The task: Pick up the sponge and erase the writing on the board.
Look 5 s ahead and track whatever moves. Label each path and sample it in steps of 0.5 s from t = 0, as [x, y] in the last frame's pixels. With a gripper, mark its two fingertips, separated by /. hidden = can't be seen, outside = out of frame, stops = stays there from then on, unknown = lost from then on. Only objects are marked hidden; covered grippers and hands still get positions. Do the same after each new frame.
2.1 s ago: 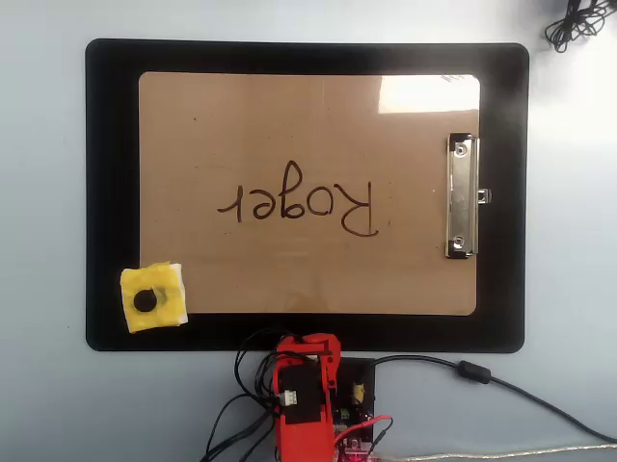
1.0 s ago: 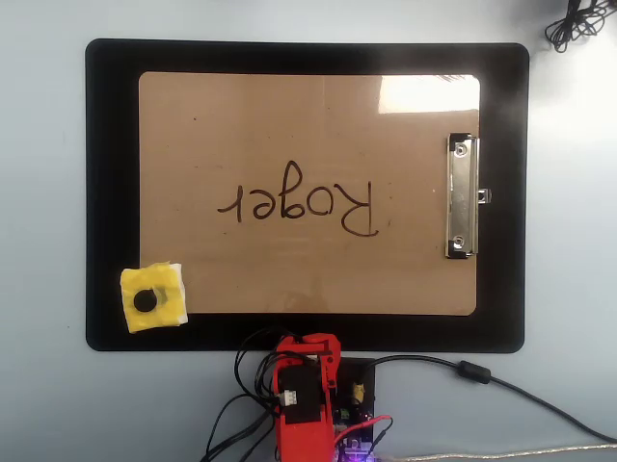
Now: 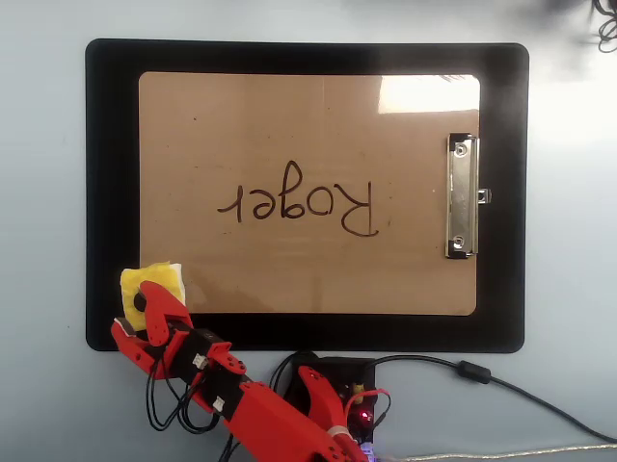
yellow sponge with black knob: [153, 297] [154, 297] [155, 297] [194, 285] [340, 246] [375, 244] [373, 228] [371, 213] [379, 226] [379, 231] [354, 252]
red robot gripper: [116, 320]/[143, 283] [123, 313]/[145, 282] [131, 307]/[148, 281] [173, 288]/[190, 268] [322, 233]/[351, 233] [361, 227]/[389, 232] [365, 205]/[388, 210] [369, 184]/[388, 189] [380, 198]/[396, 205] [384, 205]/[400, 213] [355, 229]/[370, 235]

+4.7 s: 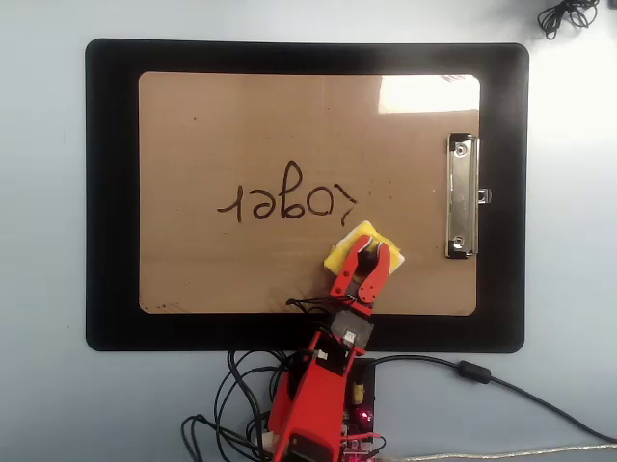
yellow sponge with black knob: [364, 260] [346, 247] [345, 231] [358, 199] [353, 171] [343, 188] [320, 246] [315, 211] [304, 234] [291, 214] [286, 190]
red robot gripper: [368, 236]/[383, 244] [345, 224]/[362, 229] [343, 209]/[360, 213] [358, 175]/[374, 180] [352, 146]/[369, 149] [339, 163]/[357, 166] [314, 221]/[332, 223] [308, 187]/[326, 188] [297, 211]/[314, 210] [281, 189]/[298, 189] [276, 164]/[293, 163]

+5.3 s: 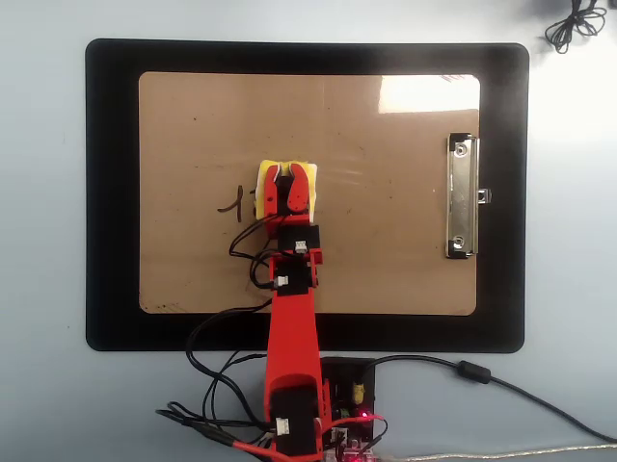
yellow sponge with black knob: [286, 192] [270, 238] [268, 250] [256, 254] [244, 251] [233, 232] [209, 230] [172, 265] [173, 273] stops
red robot gripper: [276, 165]/[293, 164] [256, 215]/[274, 212] [254, 227]/[271, 224] [239, 233]/[257, 228] [225, 232]/[242, 225] [213, 213]/[230, 206] [186, 211]/[203, 202] [144, 251]/[160, 239] [149, 259]/[179, 240] [210, 277]/[247, 261] [286, 315]/[303, 311]

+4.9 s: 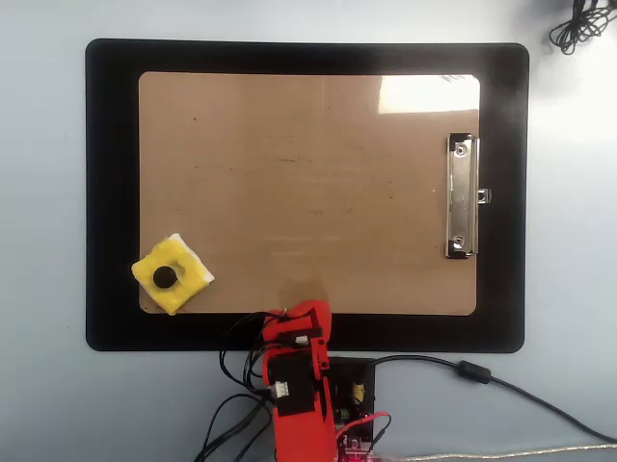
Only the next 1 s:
red robot gripper: [284, 310]/[303, 305] [293, 338]/[304, 337] [294, 338]/[304, 337]

